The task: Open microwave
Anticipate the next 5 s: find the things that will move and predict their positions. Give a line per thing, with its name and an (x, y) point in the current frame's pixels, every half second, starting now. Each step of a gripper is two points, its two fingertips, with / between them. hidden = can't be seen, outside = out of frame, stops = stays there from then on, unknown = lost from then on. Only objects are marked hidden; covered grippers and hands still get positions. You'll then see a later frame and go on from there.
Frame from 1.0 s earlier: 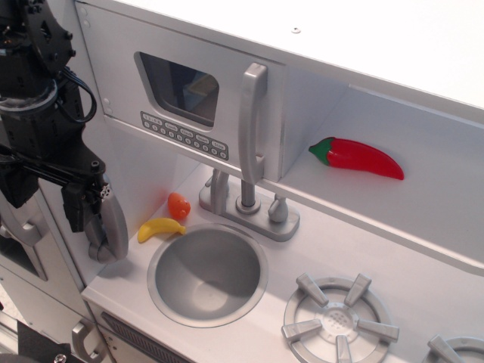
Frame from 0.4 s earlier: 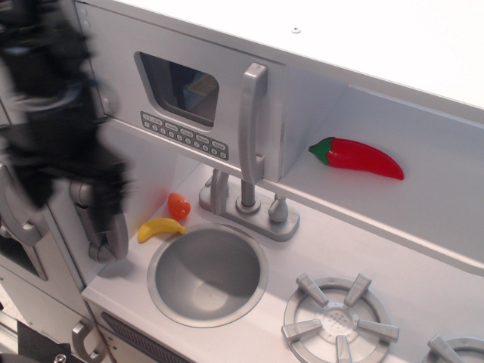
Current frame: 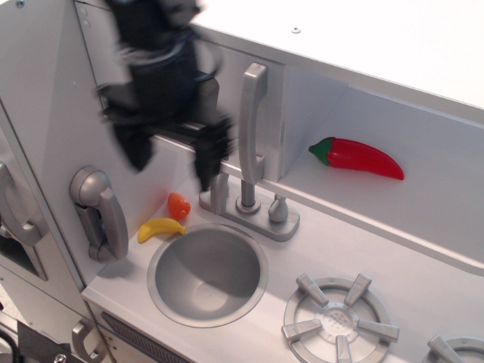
white microwave door with gray handle: (185, 92) (185, 92) (185, 92) (185, 92) (181, 95) (169, 106) (167, 108) (167, 108) (167, 108) (144, 118) (64, 147)
black two-finger gripper: (140, 169)/(206, 189) (188, 150)/(253, 167) (211, 130)/(276, 143) (225, 126)/(264, 134) (223, 129)/(247, 137) (149, 163)/(195, 183) (184, 208)/(253, 241) (248, 156)/(317, 176) (276, 122)/(344, 135) (183, 113)/(237, 129) (85, 139)/(131, 163)

